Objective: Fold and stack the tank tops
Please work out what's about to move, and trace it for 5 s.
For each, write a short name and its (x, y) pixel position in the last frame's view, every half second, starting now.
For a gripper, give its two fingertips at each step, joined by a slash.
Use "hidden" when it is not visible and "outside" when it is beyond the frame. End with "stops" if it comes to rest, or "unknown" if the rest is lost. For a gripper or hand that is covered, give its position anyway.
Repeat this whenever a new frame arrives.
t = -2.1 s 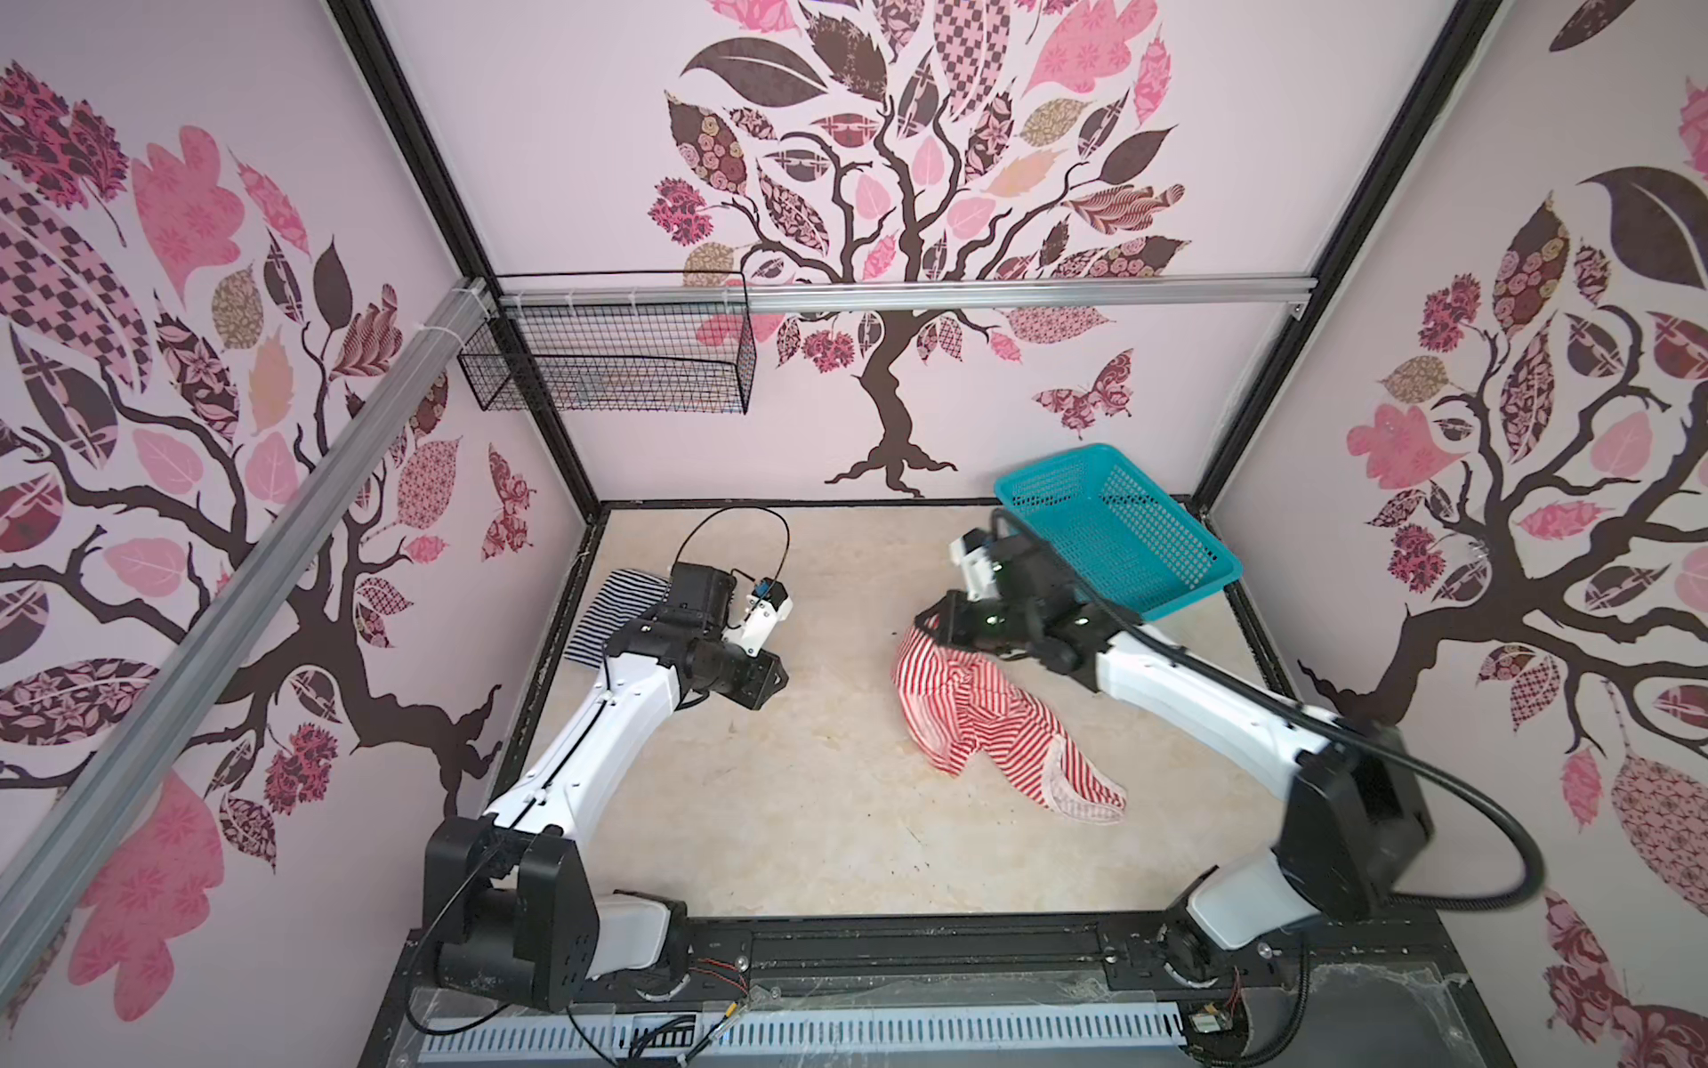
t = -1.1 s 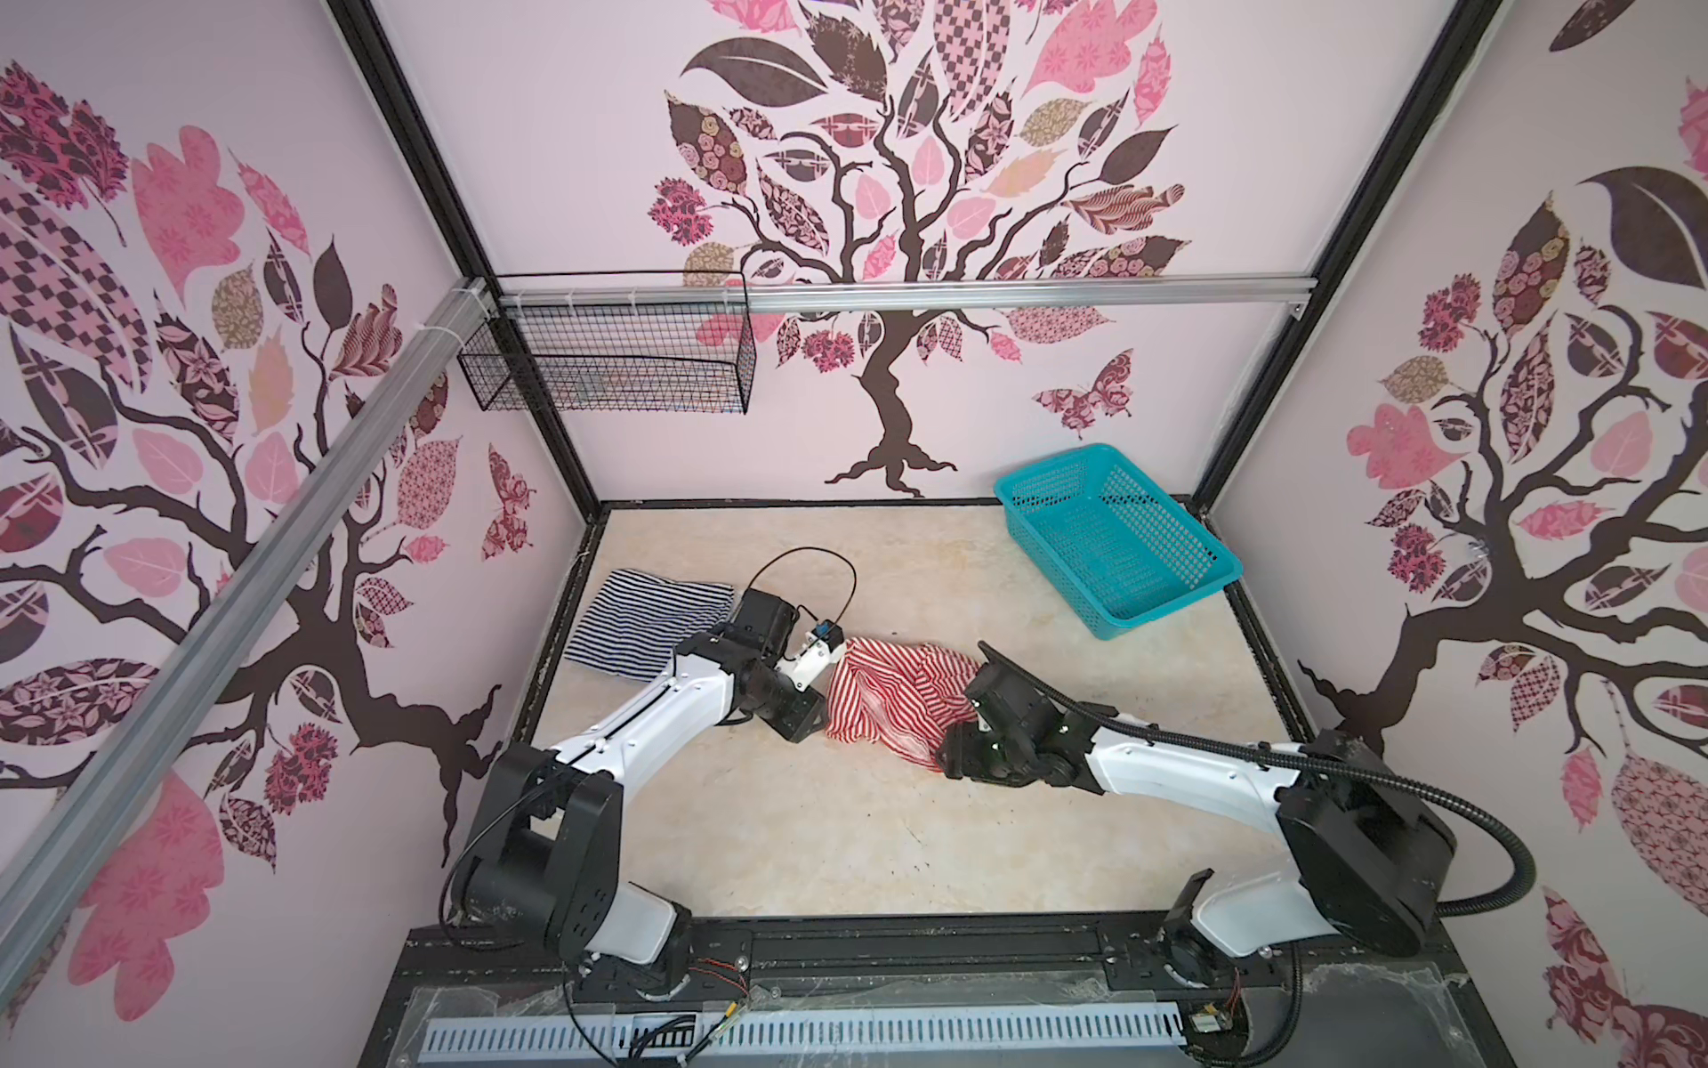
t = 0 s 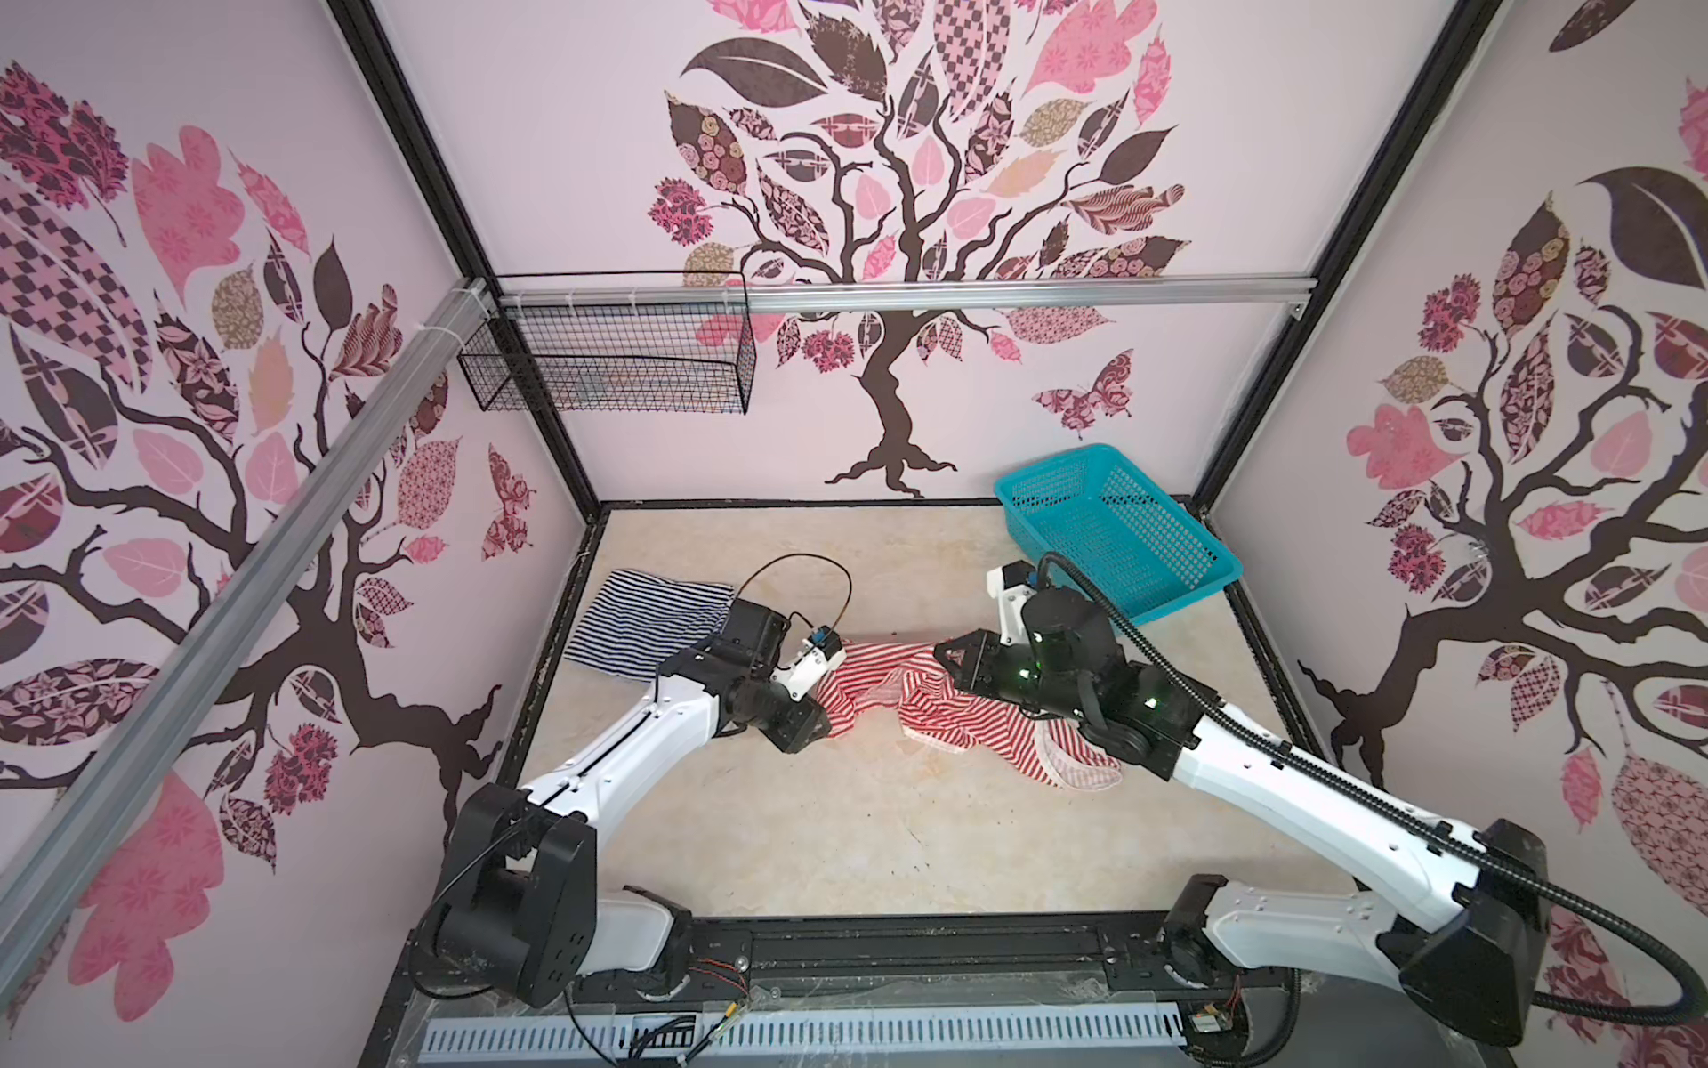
red-and-white striped tank top: (958, 708) (953, 705) (947, 705) (947, 705) (947, 705) (945, 705) (945, 705) (947, 701) (873, 586) (892, 629) (876, 602)
left gripper: (822, 732)/(827, 724) (811, 737)/(819, 726) (790, 729)/(801, 713) (793, 727)/(803, 713) (795, 731)/(806, 717) (787, 721)/(793, 712) (791, 720)/(796, 712) (780, 680)/(783, 672) (646, 519)/(649, 506) (648, 562)/(649, 551) (676, 489)/(676, 480)
right gripper: (934, 649)/(939, 659) (945, 684)/(950, 694) (945, 684)/(950, 694) (944, 684)/(950, 694) (940, 686)/(946, 696) (939, 686)/(945, 697) (939, 686)/(945, 697) (944, 663)/(949, 673) (1047, 509)/(1048, 522) (1137, 522)/(1137, 535) (1077, 468)/(1078, 479)

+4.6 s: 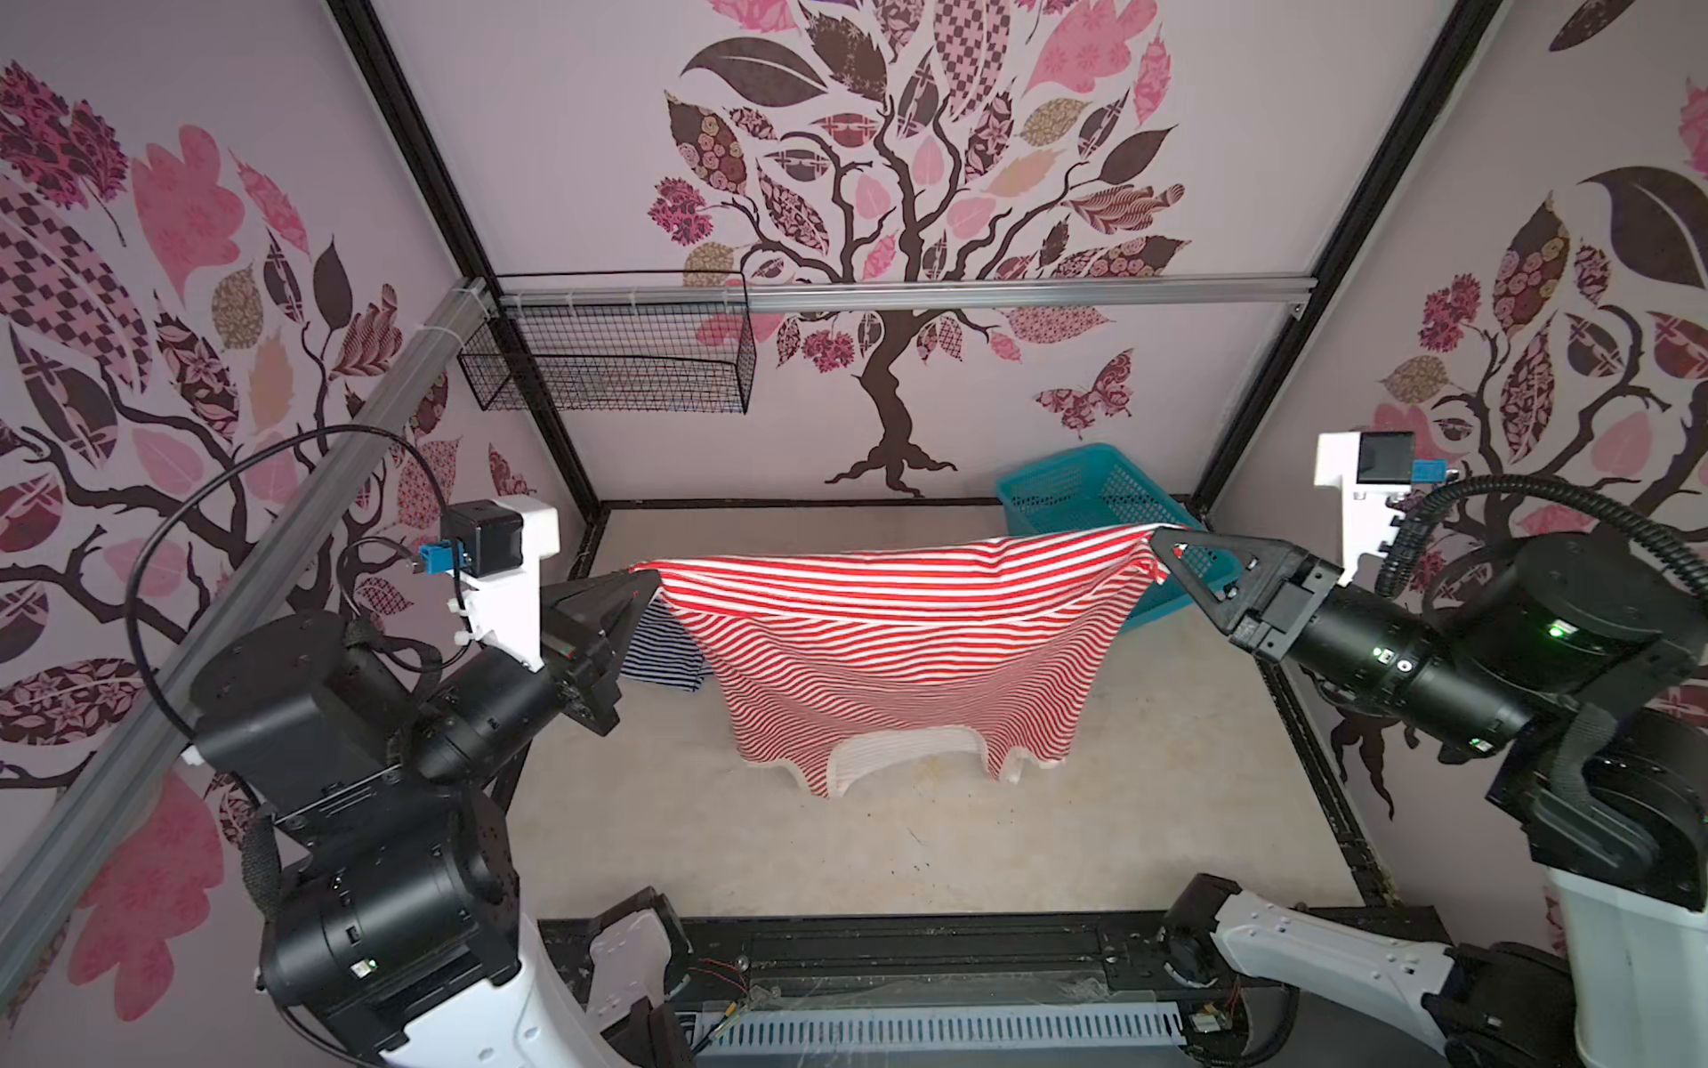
red-and-white striped tank top: (902, 646) (870, 591) (850, 481) (864, 528) (880, 625) (883, 666) (883, 681) stops
left gripper: (657, 582)/(657, 571) (681, 466)/(681, 457) (680, 413)/(680, 405) (706, 569)/(708, 561) (737, 720)/(741, 712) (734, 768)/(742, 758) (757, 738)/(770, 729) (783, 715)/(797, 704) (796, 748)/(812, 740) (810, 635)/(826, 622) (818, 621)/(834, 608)
right gripper: (1153, 534)/(1153, 547) (1058, 452)/(1059, 462) (1026, 397)/(1027, 406) (1022, 547)/(1024, 556) (1023, 686)/(1026, 694) (1037, 710)/(1051, 727) (1011, 743)/(1030, 764) (986, 768)/(1004, 784) (969, 688)/(983, 709) (941, 682)/(954, 701) (945, 733)/(959, 752)

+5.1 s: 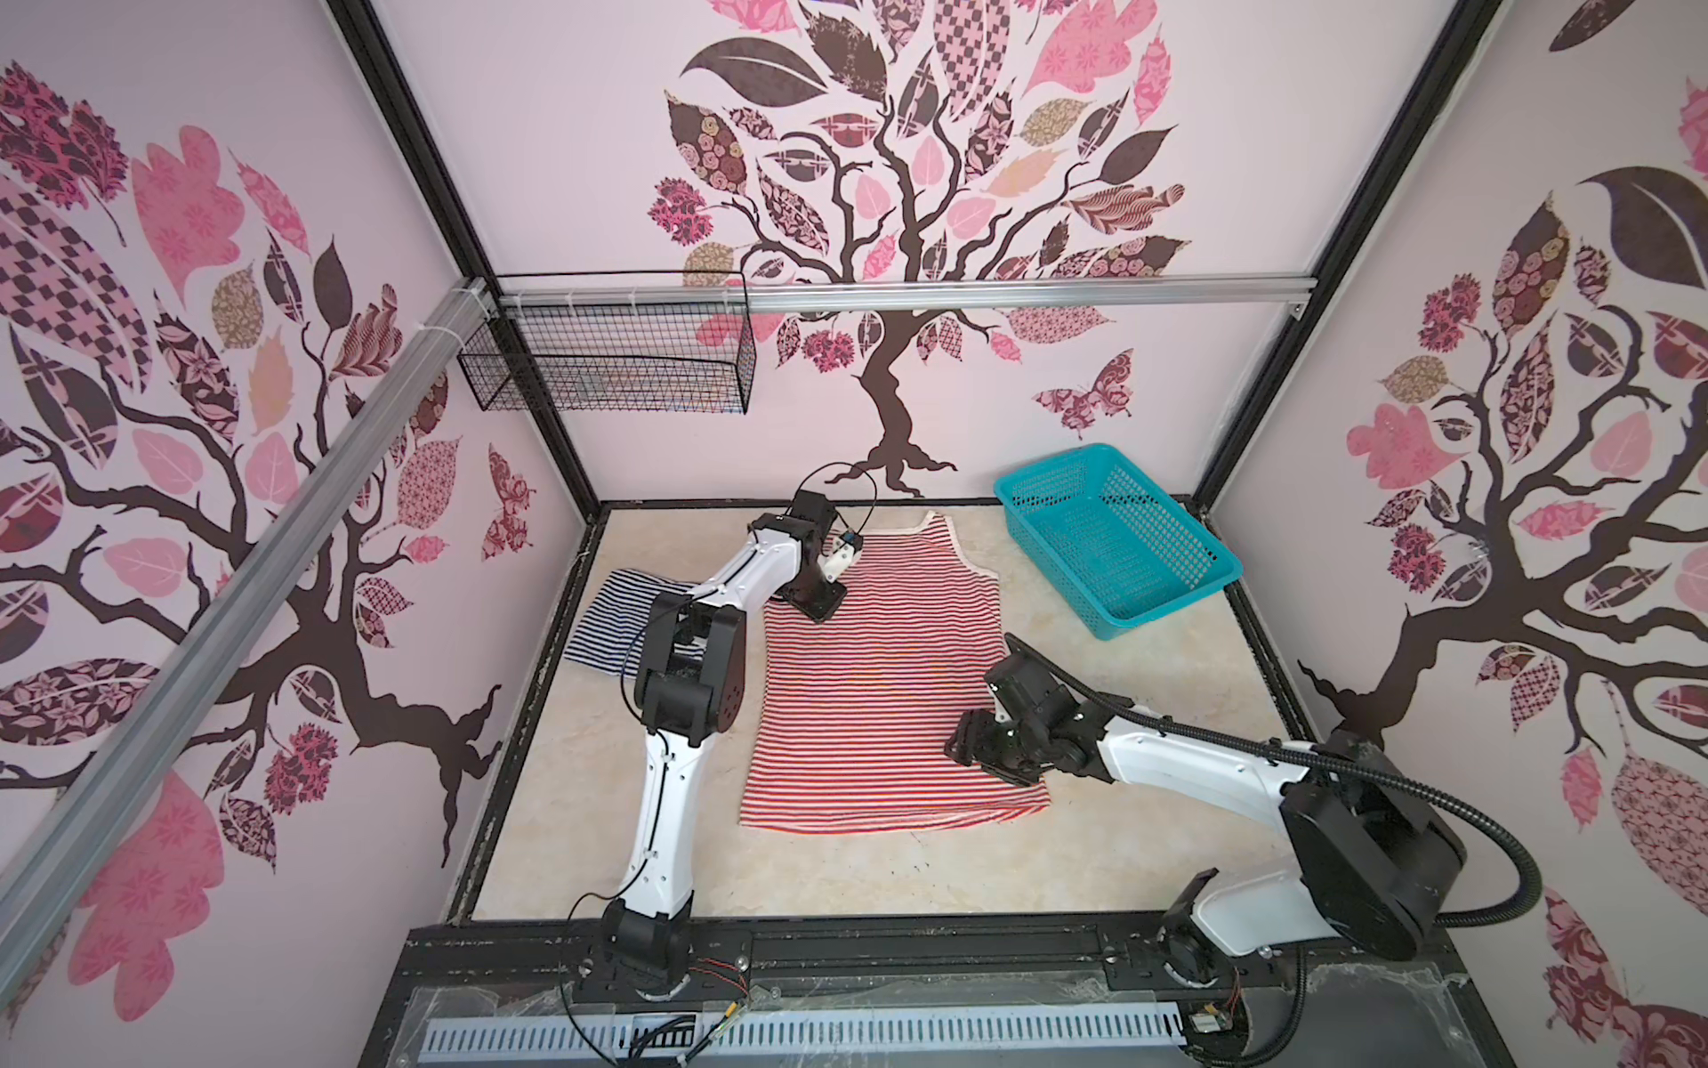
red-and-white striped tank top: (889, 681) (910, 716) (929, 750) (927, 750) (923, 742) (932, 717) stops
teal plastic basket: (1115, 537) (1115, 537) (1115, 537) (1115, 537) (1115, 537) (1115, 537) (1120, 536) (1147, 531) (1174, 529) stops
left gripper: (819, 622)/(835, 609) (819, 700)/(835, 686) (830, 689)/(846, 676) (837, 655)/(853, 642) (813, 695)/(829, 681) (808, 735)/(824, 721) (802, 715)/(818, 702) (797, 713)/(813, 700) (793, 719)/(809, 705) (781, 734)/(797, 720) (779, 741)/(795, 728)
right gripper: (947, 745)/(961, 764) (998, 726)/(1011, 745) (995, 718)/(1009, 737) (998, 758)/(1011, 777) (1008, 696)/(1018, 712) (991, 611)/(1002, 627) (983, 572)/(997, 586) (993, 548)/(1009, 561) (1016, 578)/(1029, 591) (1013, 663)/(1024, 678) (1027, 706)/(1038, 723)

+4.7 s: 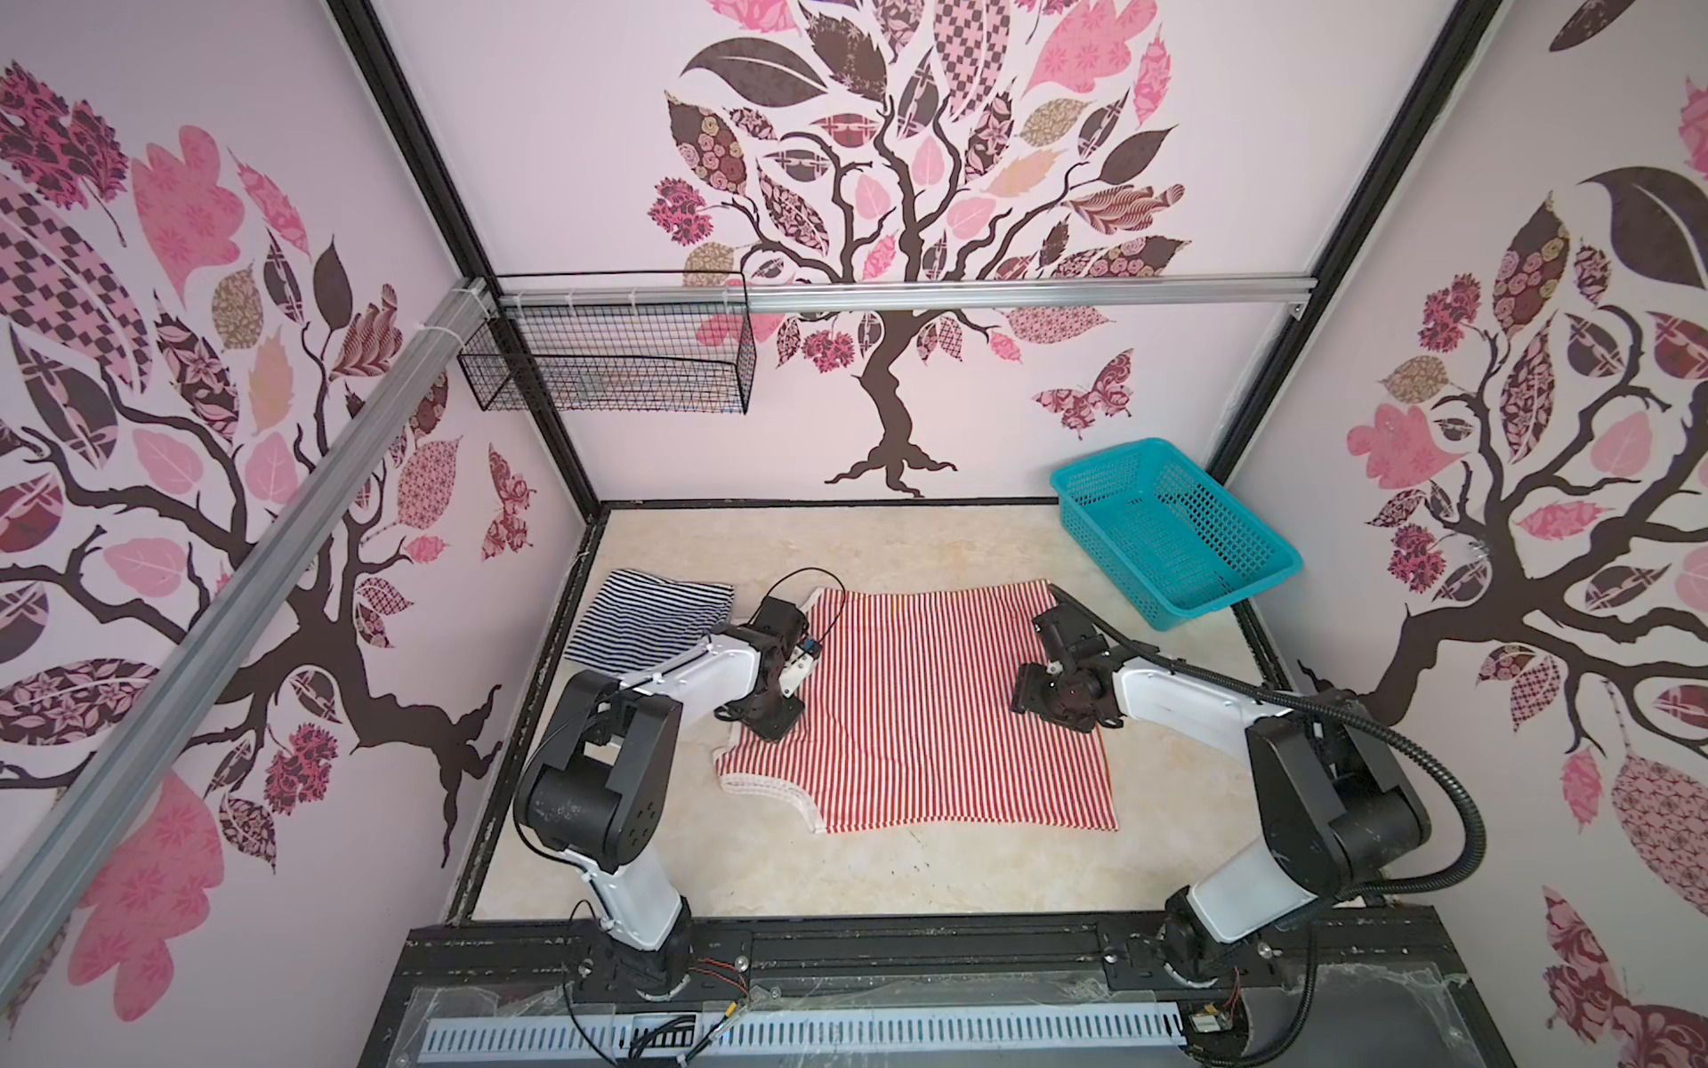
left gripper: (777, 740)/(793, 726) (780, 742)/(796, 729) (784, 745)/(800, 732) (790, 752)/(806, 739) (802, 777)/(819, 765) (814, 801)/(833, 791) (817, 816)/(835, 805) (818, 829)/(836, 819) (825, 847)/(841, 839) (828, 848)/(841, 842) (830, 827)/(840, 821)
right gripper: (1011, 697)/(1022, 713) (1037, 712)/(1048, 729) (1063, 727)/(1074, 745) (1085, 746)/(1096, 764) (1094, 776)/(1106, 794) (1103, 806)/(1116, 824) (1101, 810)/(1114, 828) (1096, 806)/(1108, 821) (1092, 790)/(1100, 801) (1092, 775)/(1100, 786) (1087, 752)/(1095, 763)

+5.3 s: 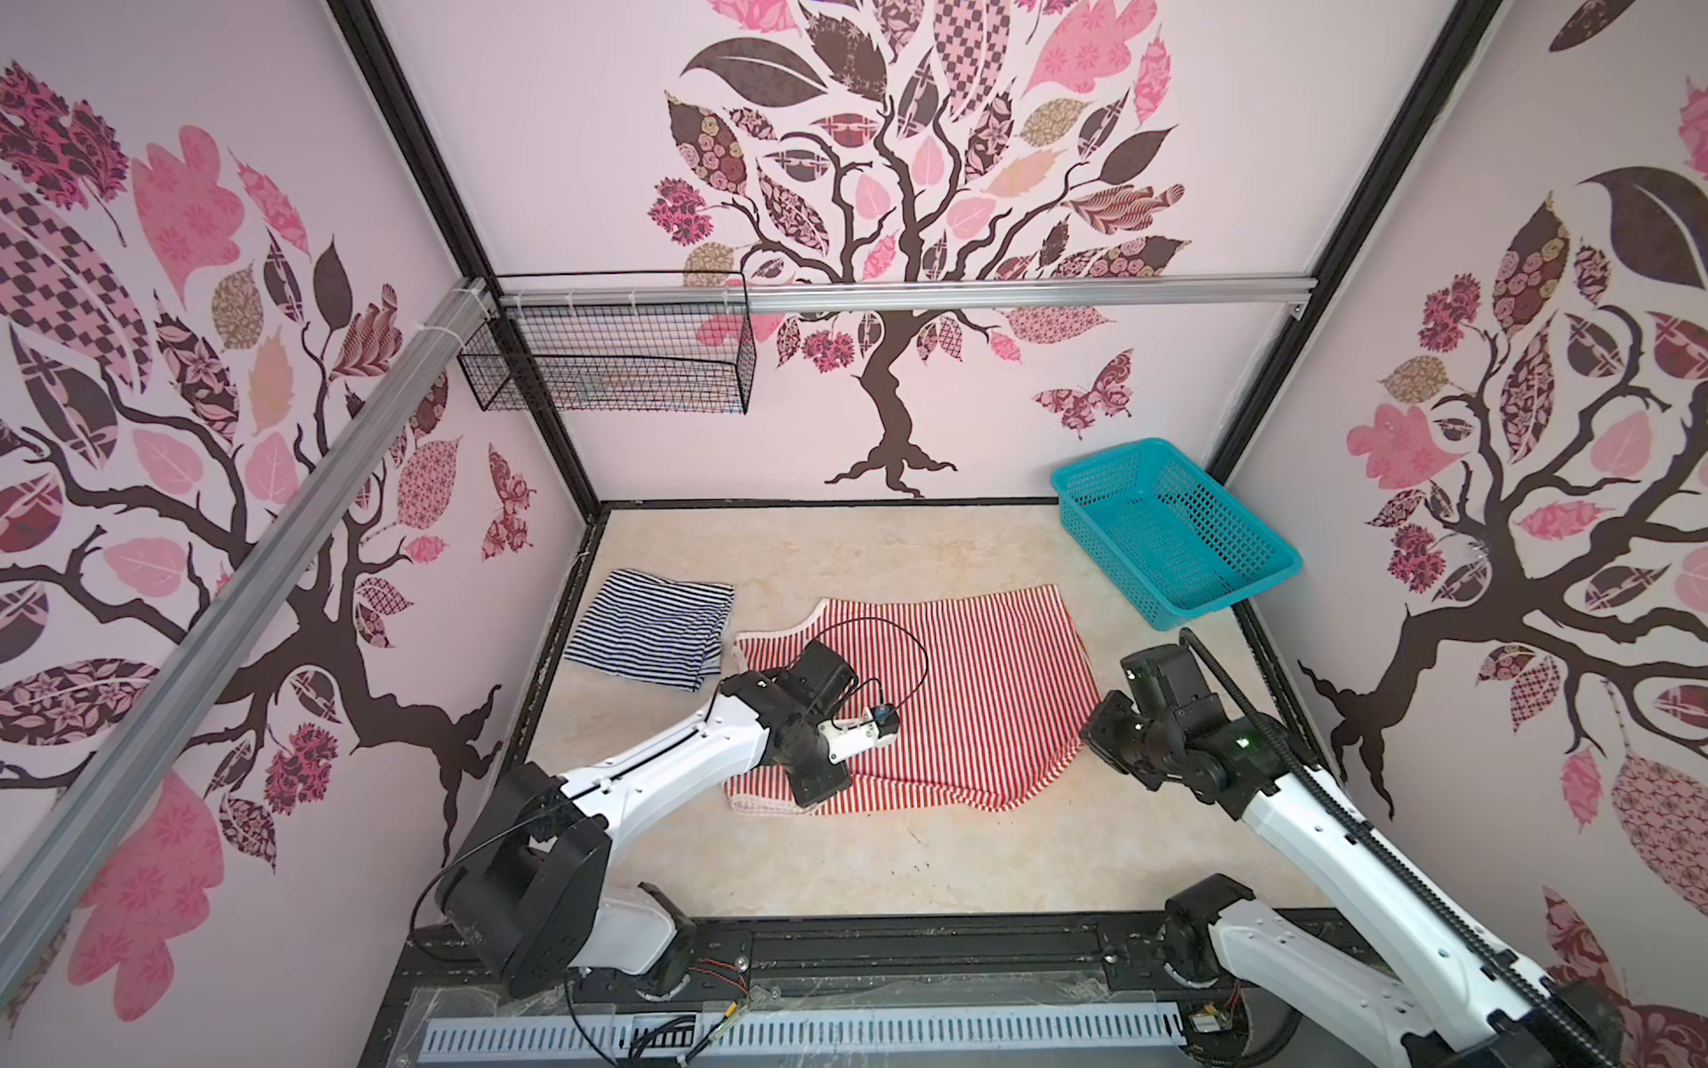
left gripper: (830, 793)/(838, 788) (838, 737)/(846, 732) (835, 716)/(843, 710) (823, 707)/(835, 698) (811, 699)/(826, 686) (776, 758)/(792, 745) (750, 772)/(763, 762) (745, 775)/(758, 764) (787, 677)/(802, 663) (810, 638)/(826, 622) (820, 633)/(836, 618)
right gripper: (1081, 732)/(1089, 742) (1076, 689)/(1081, 697) (1062, 678)/(1070, 689) (1066, 671)/(1075, 683) (1069, 664)/(1080, 677) (1055, 717)/(1065, 733) (1063, 744)/(1071, 757) (1086, 771)/(1094, 782) (1063, 667)/(1075, 681) (1045, 607)/(1058, 620) (1037, 598)/(1050, 609)

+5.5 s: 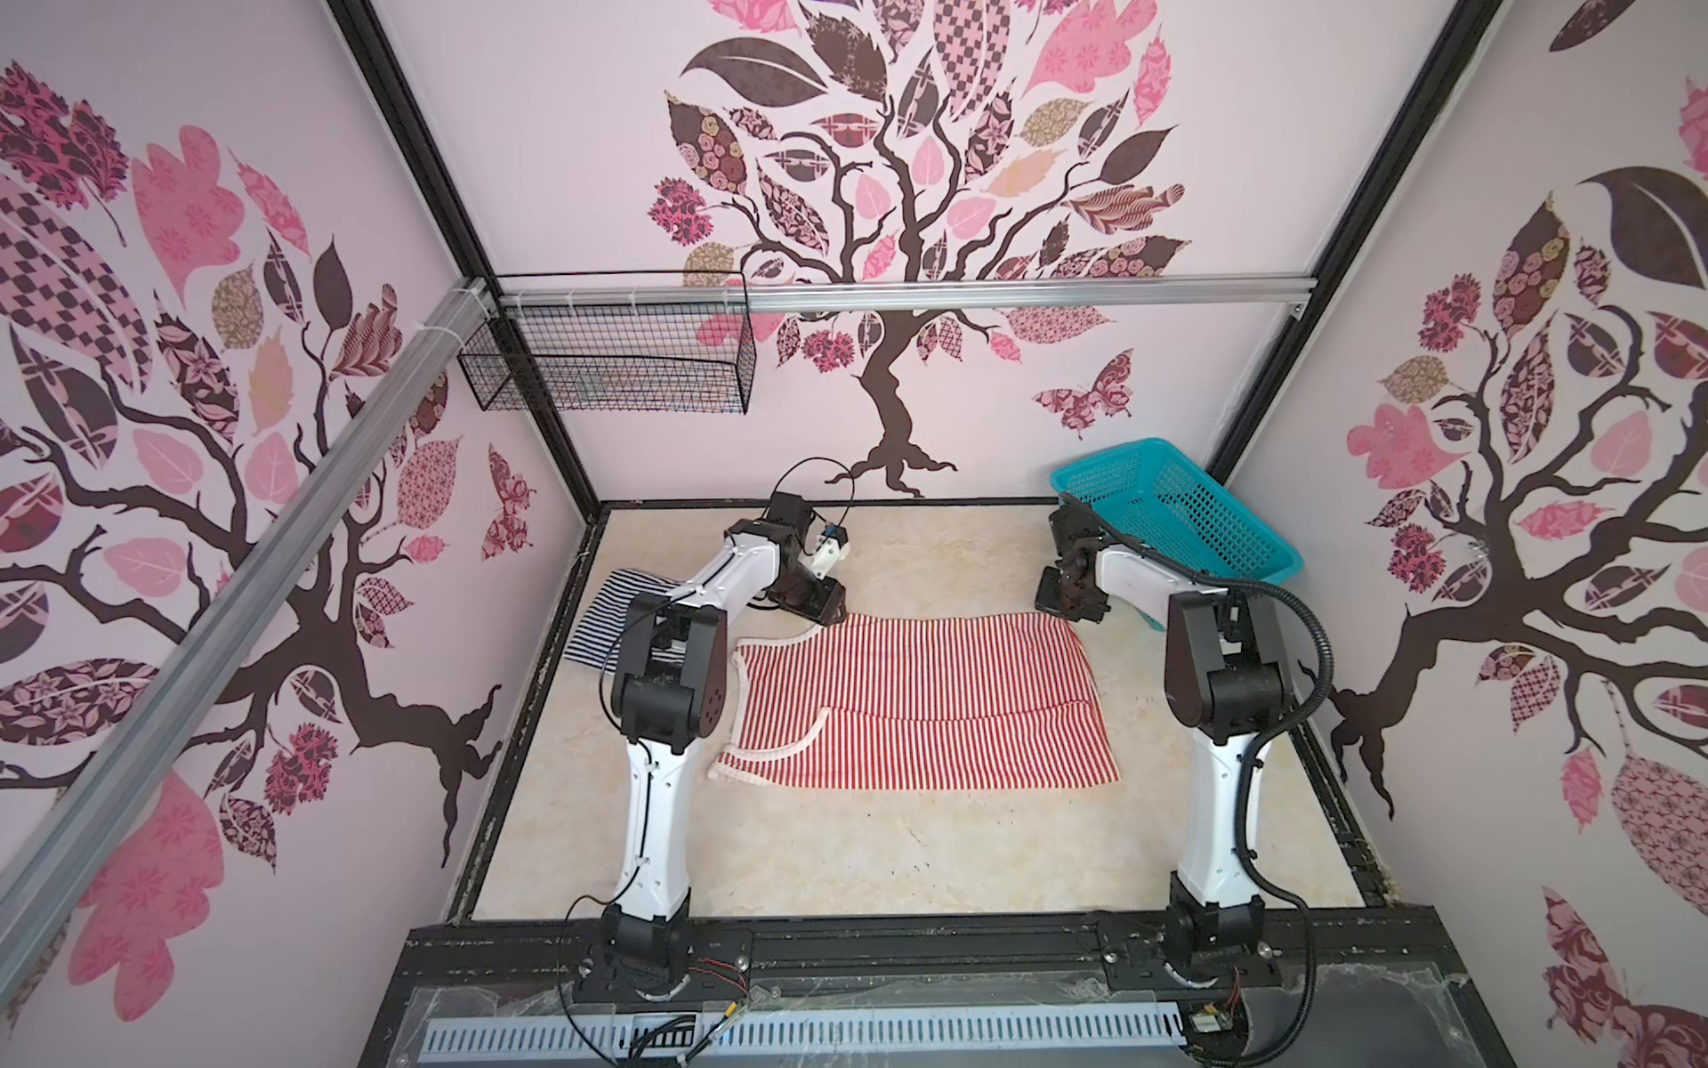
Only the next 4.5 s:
left gripper: (830, 625)/(846, 611) (835, 619)/(846, 611) (833, 617)/(841, 611) (830, 624)/(838, 616) (827, 646)/(836, 638) (827, 686)/(838, 678) (821, 701)/(832, 693) (777, 658)/(790, 647) (758, 651)/(771, 640) (756, 658)/(769, 647)
right gripper: (1035, 603)/(1049, 614) (1038, 603)/(1046, 611) (1046, 590)/(1054, 598) (1054, 603)/(1062, 611) (1064, 630)/(1072, 638) (1072, 658)/(1080, 666) (1069, 668)/(1077, 680) (1048, 672)/(1058, 687) stops

